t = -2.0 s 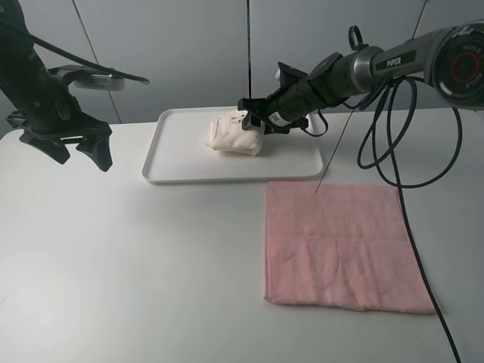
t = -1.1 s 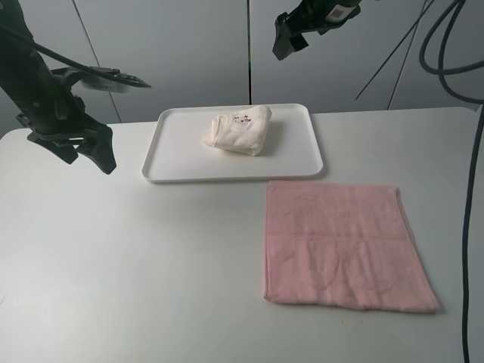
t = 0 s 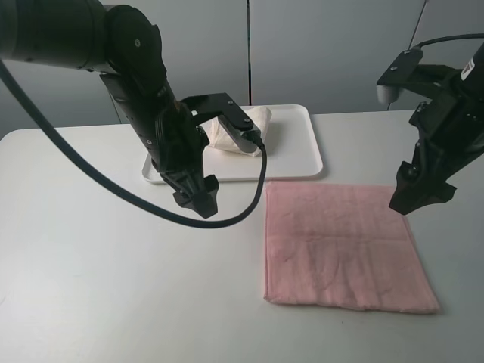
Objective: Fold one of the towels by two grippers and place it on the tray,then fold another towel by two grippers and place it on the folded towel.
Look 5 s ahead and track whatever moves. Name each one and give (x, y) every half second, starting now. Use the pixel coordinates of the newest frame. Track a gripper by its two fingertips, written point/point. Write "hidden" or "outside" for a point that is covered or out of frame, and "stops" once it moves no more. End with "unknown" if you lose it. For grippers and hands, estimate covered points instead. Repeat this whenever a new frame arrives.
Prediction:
left gripper: (188, 200)/(209, 217) (218, 240)/(233, 264) (247, 280)/(253, 315) (255, 289)/(259, 326) (257, 293)/(260, 329) (265, 305)/(265, 351) (267, 306)/(267, 355) stops
right gripper: (396, 212)/(408, 194) (408, 274)/(398, 214) (410, 326)/(393, 256) (416, 359)/(398, 285) (429, 356)/(415, 289) (431, 359)/(420, 294) (428, 356)/(420, 295) (427, 354)/(420, 294) (425, 350)/(419, 291) (423, 357)/(415, 295) (426, 361)/(412, 298)

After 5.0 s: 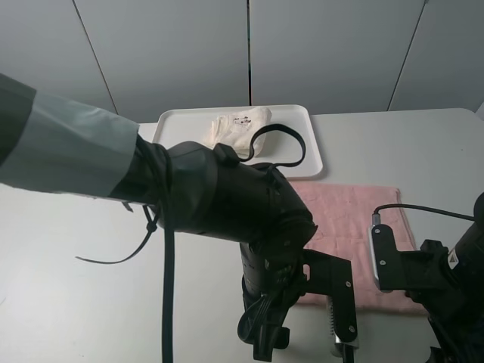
pink towel: (343, 248) (342, 249) (342, 250) (341, 250) (342, 251) (348, 252) (351, 238) (349, 228) (349, 222) (351, 218) (351, 215)
left gripper: (266, 306)/(263, 356) (267, 304)/(265, 344) (270, 301)/(269, 322) (272, 297)/(272, 303) (274, 292)/(274, 298) (279, 277)/(279, 283) (291, 241)/(293, 247) (287, 217)/(289, 223) (284, 206)/(286, 211) (282, 198)/(284, 202) (279, 190)/(281, 194)
right gripper: (427, 361)/(411, 299) (416, 348)/(408, 299) (407, 327)/(404, 302) (400, 311)/(400, 305) (401, 311)/(402, 305) (409, 309)/(411, 303) (413, 274)/(416, 268) (416, 247)/(418, 242) (416, 228)/(418, 223) (418, 212)/(420, 207) (418, 200)/(420, 196)

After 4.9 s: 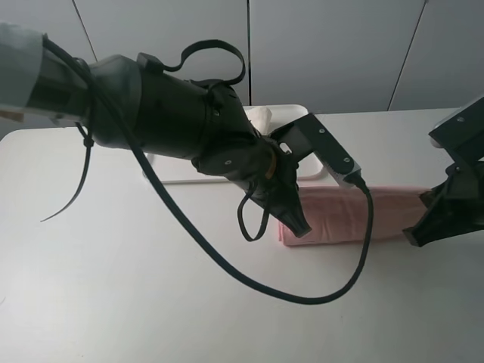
left gripper: (280, 191)/(282, 195) (276, 185)/(278, 190) (275, 180)/(278, 185) (251, 183)/(277, 209) (233, 176)/(276, 195) (241, 187)/(285, 198) (243, 195)/(287, 202) (242, 200)/(286, 207) (243, 205)/(285, 211) (248, 207)/(283, 214) (248, 207)/(283, 214)
right gripper: (420, 199)/(421, 194) (410, 205)/(411, 201) (402, 176)/(404, 172) (403, 199)/(395, 180) (398, 201)/(410, 189) (402, 205)/(453, 205) (403, 207)/(467, 211) (401, 208)/(464, 212) (399, 209)/(462, 212) (400, 210)/(463, 213) (395, 210)/(456, 213)

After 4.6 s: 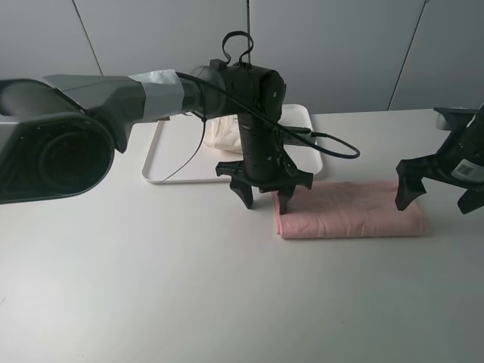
pink towel: (349, 210) (349, 210) (349, 210) (349, 210) (349, 210) (350, 211) (350, 211) (350, 211) (345, 208) (337, 206) (326, 205)
right gripper: (400, 210)/(463, 213) (394, 210)/(454, 213) (388, 210)/(446, 212) (382, 210)/(437, 212) (383, 208)/(435, 207) (387, 210)/(424, 207) (390, 211)/(412, 206) (392, 212)/(402, 204) (380, 200)/(389, 194) (361, 187)/(371, 183) (340, 182)/(350, 180)

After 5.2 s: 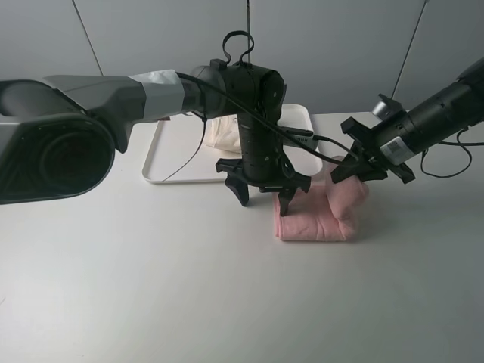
pink towel: (322, 206) (317, 206) (312, 206) (304, 205) (299, 200) (297, 201) (296, 202) (296, 202) (293, 203) (286, 205) (282, 206)
left gripper: (245, 206)/(284, 216) (245, 206)/(284, 216) (244, 205)/(282, 216) (240, 177)/(279, 187) (248, 142)/(289, 149) (244, 130)/(285, 135) (239, 125)/(279, 129) stops
right gripper: (334, 181)/(343, 180) (320, 187)/(330, 186) (306, 187)/(316, 187) (306, 184)/(315, 186) (301, 172)/(308, 175) (294, 169)/(310, 183) (305, 170)/(326, 192) (323, 178)/(347, 198) (311, 191)/(335, 206) (302, 202)/(319, 211) (299, 208)/(309, 213)

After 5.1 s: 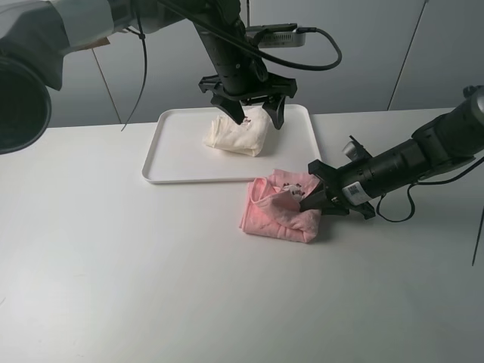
pink towel: (282, 206) (258, 158) (232, 110) (229, 92) (231, 107) (235, 114) (237, 117) stops
left gripper: (240, 125)/(278, 129) (226, 95)/(264, 92) (208, 63)/(246, 54) (196, 55)/(233, 44) (193, 54)/(230, 44) (193, 54)/(230, 44) (190, 50)/(228, 40) (170, 60)/(195, 30) (133, 97)/(129, 19) (95, 134)/(63, 9) (57, 175)/(0, 19)
right gripper: (299, 209)/(309, 213) (274, 156)/(283, 161) (247, 104)/(256, 109) (240, 85)/(248, 90) (244, 106)/(252, 110) (236, 111)/(259, 121) (241, 98)/(276, 106) (255, 76)/(293, 75) outside outside outside

